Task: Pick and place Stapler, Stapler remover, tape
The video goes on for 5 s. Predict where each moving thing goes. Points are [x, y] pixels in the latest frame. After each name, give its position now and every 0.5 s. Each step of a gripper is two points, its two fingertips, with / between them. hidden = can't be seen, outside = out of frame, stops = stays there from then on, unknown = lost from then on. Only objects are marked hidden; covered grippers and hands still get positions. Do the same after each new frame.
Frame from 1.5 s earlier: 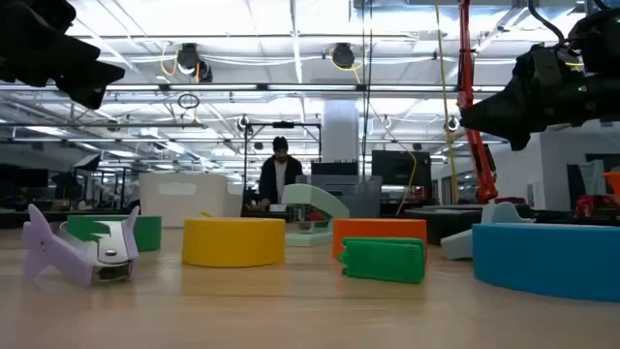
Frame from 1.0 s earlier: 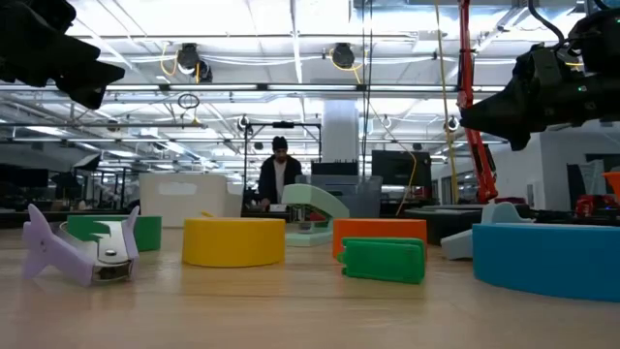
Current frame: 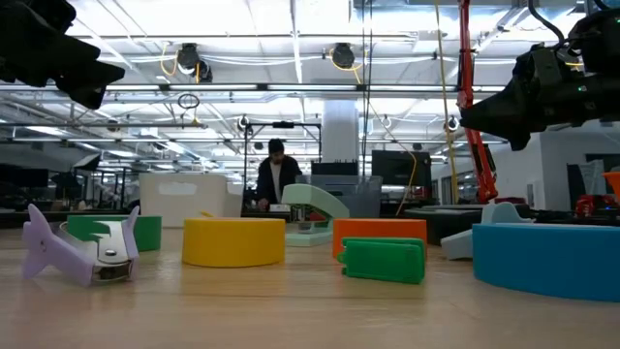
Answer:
robot's left gripper: [122, 74]/[97, 55] [122, 74]/[97, 55] [123, 72]/[99, 55] [128, 52]/[104, 37] [128, 53]/[104, 36] [127, 59]/[104, 43] [130, 62]/[109, 47] [132, 64]/[111, 49] stops
robot's right gripper: [462, 126]/[462, 134] [462, 124]/[461, 132] [460, 112]/[460, 122] [460, 100]/[459, 113] [437, 21]/[434, 34] [449, 115]/[449, 116] [478, 163]/[478, 163] [464, 175]/[464, 176] [458, 170]/[471, 179] [473, 198]/[489, 208] [473, 219]/[488, 227]

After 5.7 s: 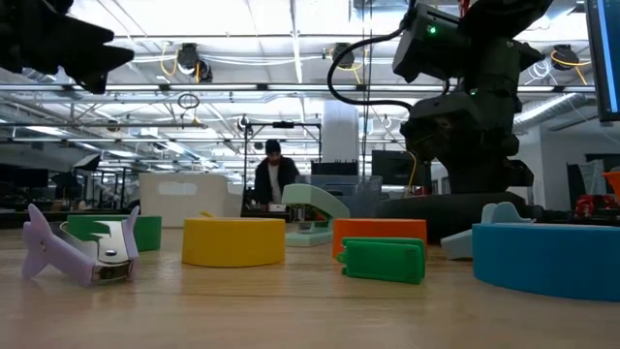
black tape roll: [445, 217] [407, 170] [355, 126] [300, 85] [246, 45] [248, 48] [251, 51] [252, 53] [253, 54] [251, 54] [244, 54]
robot's left gripper: [133, 53]/[112, 35] [133, 19]/outside outside [152, 20]/outside [178, 13]/outside [201, 9]/outside [230, 12]/[246, 3] [234, 24]/[249, 15] [245, 37]/[260, 26] stops
robot's right gripper: [465, 232]/[468, 233] [423, 191]/[426, 193] [338, 60]/[340, 65] [284, 35]/[285, 40] [246, 45]/[247, 49] [251, 53]/[252, 56] [254, 58]/[256, 60] [256, 59]/[258, 61] [256, 57]/[258, 59] [256, 57]/[259, 58] [254, 52]/[261, 57]

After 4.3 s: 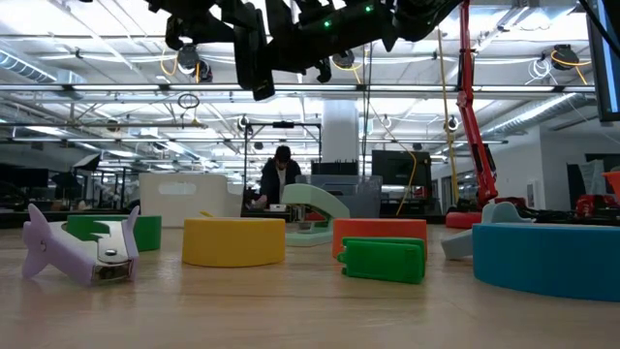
black tape roll: [254, 54] [247, 54] [240, 53] [209, 100] [199, 168] [201, 177] [201, 187] [201, 196] [201, 201] [201, 205] hidden
robot's left gripper: [247, 37]/[261, 26] [248, 37]/[259, 28] [234, 36]/[246, 29] [210, 89]/[221, 85] [204, 152]/[216, 148] [210, 157]/[223, 154] [207, 165]/[220, 163] [210, 181]/[223, 179] [212, 186]/[225, 183] [213, 194]/[226, 192] [216, 196]/[234, 193]
robot's right gripper: [255, 56]/[258, 58] [255, 54]/[260, 58] [255, 61]/[263, 68] [271, 70]/[280, 75] [333, 82]/[338, 85] [367, 86]/[373, 92] [376, 74]/[381, 81] stops

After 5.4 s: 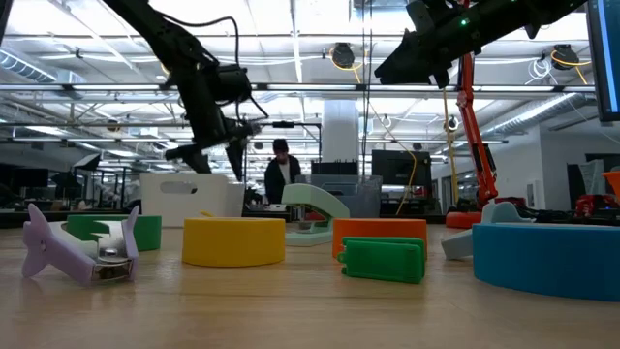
robot's left gripper: [217, 187]/[242, 180] [237, 116]/[253, 99] [292, 90]/[307, 63] [302, 103]/[323, 81] [304, 129]/[332, 111] [317, 127]/[347, 108] [326, 162]/[364, 142] [311, 185]/[350, 169] [312, 196]/[350, 182] [312, 213]/[351, 201] [310, 219]/[343, 211]
robot's right gripper: [376, 74]/[381, 80] [376, 74]/[381, 80] [376, 74]/[381, 81] [381, 87]/[386, 92] [413, 83]/[417, 87] [449, 97]/[448, 105] [460, 98]/[458, 107] [461, 100]/[460, 109] stops

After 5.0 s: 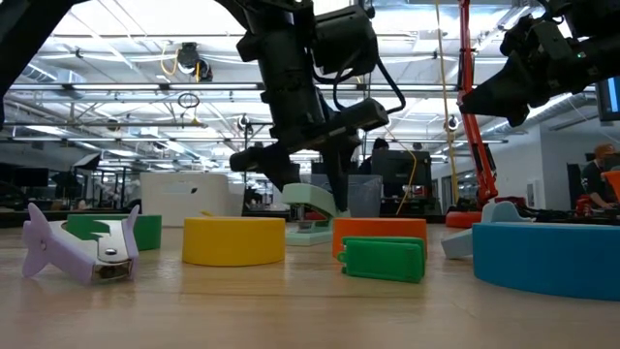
mint green stapler: [315, 214] [310, 212] [289, 122] [238, 84] [206, 112] [203, 160] [197, 175] [194, 191] [191, 195] [188, 200] [186, 201]
robot's left gripper: [310, 219]/[343, 211] [318, 216]/[337, 211] [322, 130]/[339, 122] [228, 76]/[242, 73] [204, 106]/[217, 107] [207, 160]/[219, 160] [199, 174]/[211, 174] [195, 188]/[207, 189] [188, 197]/[200, 199] [188, 200]/[200, 202] [183, 199]/[204, 202]

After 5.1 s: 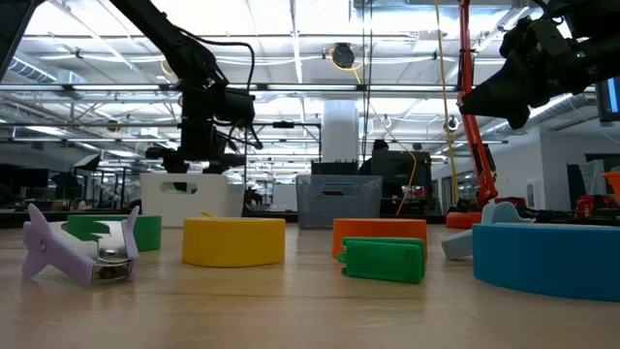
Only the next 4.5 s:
robot's left gripper: [183, 198]/[205, 201] [200, 150]/[220, 145] [215, 109]/[234, 98] [196, 74]/[216, 56] [153, 96]/[177, 79] [144, 102]/[169, 86] [144, 112]/[166, 100] [136, 150]/[157, 139] [149, 141]/[171, 122] [143, 139]/[161, 119]

